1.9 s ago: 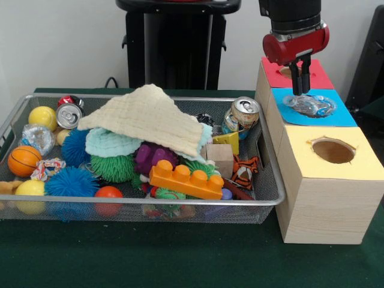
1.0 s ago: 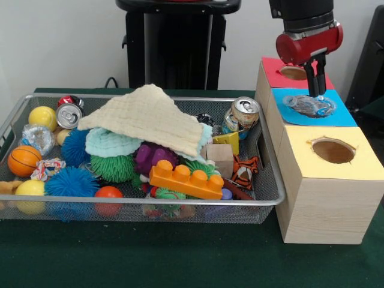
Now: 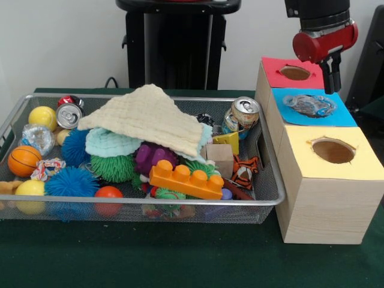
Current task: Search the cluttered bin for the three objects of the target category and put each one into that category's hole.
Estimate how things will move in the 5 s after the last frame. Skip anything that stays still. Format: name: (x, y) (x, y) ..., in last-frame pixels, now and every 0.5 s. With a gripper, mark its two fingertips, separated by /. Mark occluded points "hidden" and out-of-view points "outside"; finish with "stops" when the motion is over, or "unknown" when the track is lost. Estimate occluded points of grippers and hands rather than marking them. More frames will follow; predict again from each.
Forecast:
crushed clear plastic bottle: (310, 106) (310, 106) (310, 106) (310, 106) (310, 106) (310, 106) (310, 106) (310, 106) (308, 104) (306, 99) (306, 99)
gripper: (332, 92)/(332, 92) (327, 92)/(327, 92) (315, 92)/(315, 92) (307, 93)/(307, 93) (307, 93)/(307, 93) (308, 94)/(308, 94) (312, 97)/(312, 97) (311, 100)/(311, 100) (311, 103)/(311, 103) (306, 110)/(306, 110) (307, 115)/(307, 115)

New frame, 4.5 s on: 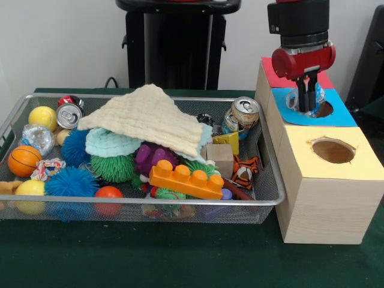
gripper: (306, 109)/(306, 109) (307, 115)/(307, 115) (307, 114)/(307, 114) (310, 105)/(310, 105) (310, 93)/(310, 93) (299, 89)/(299, 89) (286, 81)/(286, 81) (283, 83)/(283, 83) (280, 91)/(280, 91) stops

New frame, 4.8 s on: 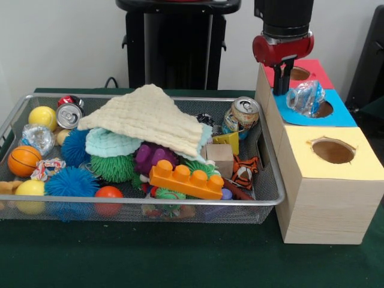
crushed clear plastic bottle: (306, 98) (305, 108) hidden hidden hidden hidden hidden hidden hidden hidden hidden
gripper: (279, 93)/(279, 93) (289, 102)/(289, 102) (299, 104)/(299, 104) (300, 102)/(300, 102) (273, 71)/(273, 71) (198, 31)/(198, 31) (88, 22)/(88, 22) (53, 39)/(53, 39) (43, 56)/(43, 56) (14, 81)/(14, 81) (6, 96)/(6, 96)

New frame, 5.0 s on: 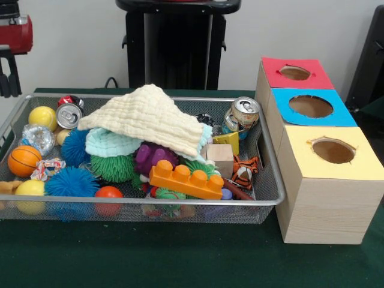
gripper: (7, 97)/(7, 97) (21, 106)/(21, 106) (34, 116)/(34, 116) (52, 123)/(39, 126) (68, 124)/(43, 131) (68, 129)/(43, 135) (51, 135)/(26, 140) (37, 132)/(12, 136) (37, 126)/(13, 130) (37, 127)/(13, 132) (41, 131)/(19, 136)

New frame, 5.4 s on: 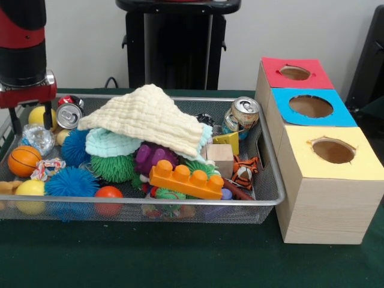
gripper: (42, 130)/(19, 135) (41, 130)/(19, 135) (41, 132)/(19, 137) (45, 137)/(24, 142) (47, 138)/(27, 144) (45, 139)/(26, 145) (45, 139)/(26, 145) (42, 137)/(22, 142) (31, 131)/(11, 135) (33, 132)/(13, 137) (32, 140)/(12, 144)

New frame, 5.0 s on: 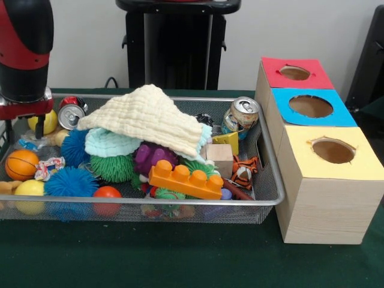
crushed clear plastic bottle: (31, 143) (31, 143) (31, 143) (32, 146) (34, 151) (44, 159) (48, 160) (56, 161) (63, 161) (64, 161) (60, 160)
small orange basketball: (22, 165) (22, 165) (22, 165) (21, 167) (20, 170) (26, 176) (28, 176) (27, 176) (29, 174) (27, 172) (22, 171)
gripper: (32, 140)/(12, 144) (33, 140)/(12, 144) (32, 141)/(11, 145) (34, 143)/(12, 148) (39, 151)/(17, 157) (50, 156)/(30, 163) (53, 157)/(33, 164) (47, 161)/(47, 161) (53, 163)/(53, 163) (53, 162)/(53, 162) (49, 159)/(49, 159)

